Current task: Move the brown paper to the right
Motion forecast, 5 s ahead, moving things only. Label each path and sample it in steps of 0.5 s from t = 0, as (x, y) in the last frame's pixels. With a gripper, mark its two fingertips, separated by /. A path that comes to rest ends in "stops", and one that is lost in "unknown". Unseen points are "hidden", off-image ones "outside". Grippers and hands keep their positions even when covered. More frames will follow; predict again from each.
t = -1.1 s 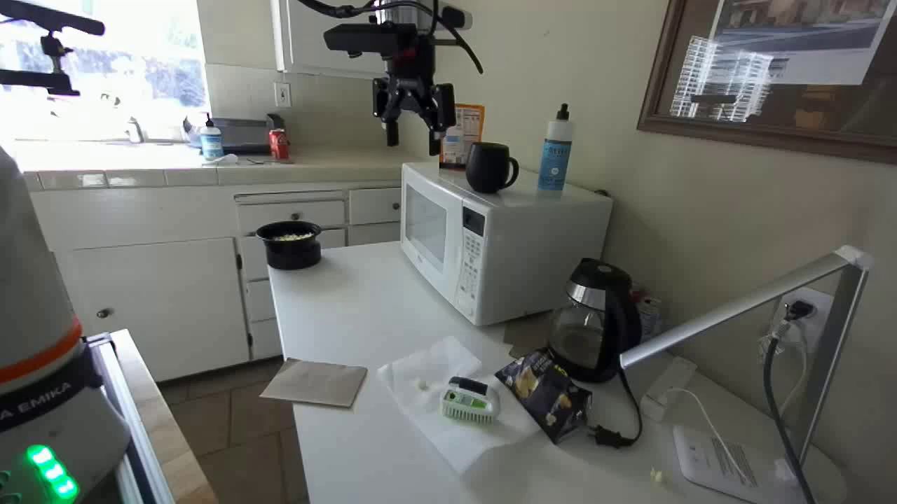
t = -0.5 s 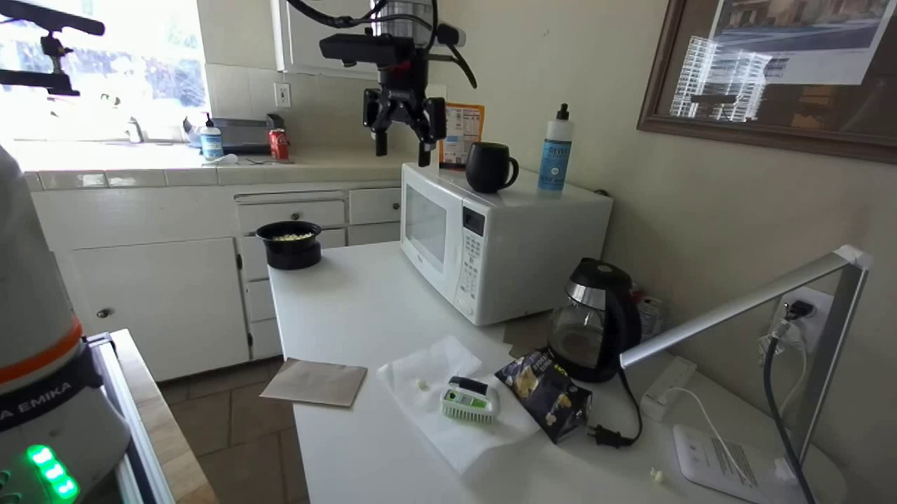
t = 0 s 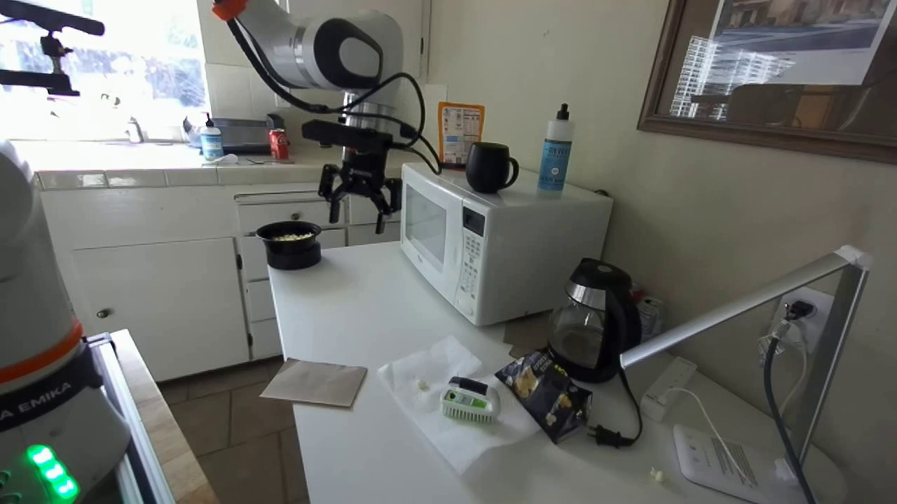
brown paper: (315, 384) (315, 384) (315, 384) (315, 384) (315, 384) (315, 384) (315, 384) (324, 377) (342, 361) (359, 346) (400, 330)
gripper: (380, 232)/(337, 223) (369, 274)/(326, 266) (367, 277)/(323, 270) (346, 312)/(303, 306) (331, 352)/(289, 342) (333, 374)/(293, 362) (344, 389)/(303, 377) (355, 386)/(319, 376) (347, 381)/(335, 378) (365, 341)/(360, 340) (410, 282)/(406, 283)

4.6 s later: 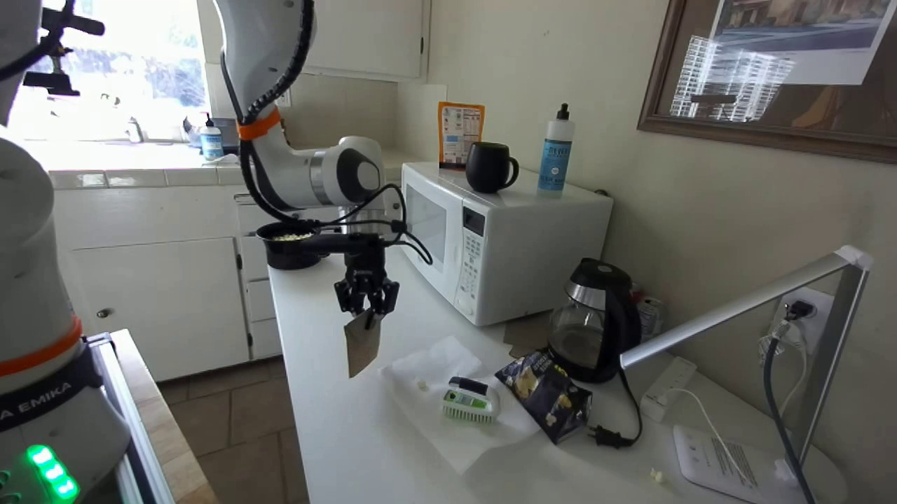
brown paper: (363, 343) (409, 327) (455, 311) (501, 294) (534, 281) (522, 294) (523, 292) (518, 303) (511, 321) (506, 333) (506, 333)
gripper: (373, 330)/(368, 330) (413, 276)/(409, 277) (414, 277)/(410, 278) (512, 280)/(508, 281) (541, 264)/(536, 264) (522, 282)/(517, 282) (532, 277)/(527, 276) (532, 287)/(520, 286) (548, 288)/(513, 285) (534, 280)/(494, 276) (469, 264)/(430, 253)

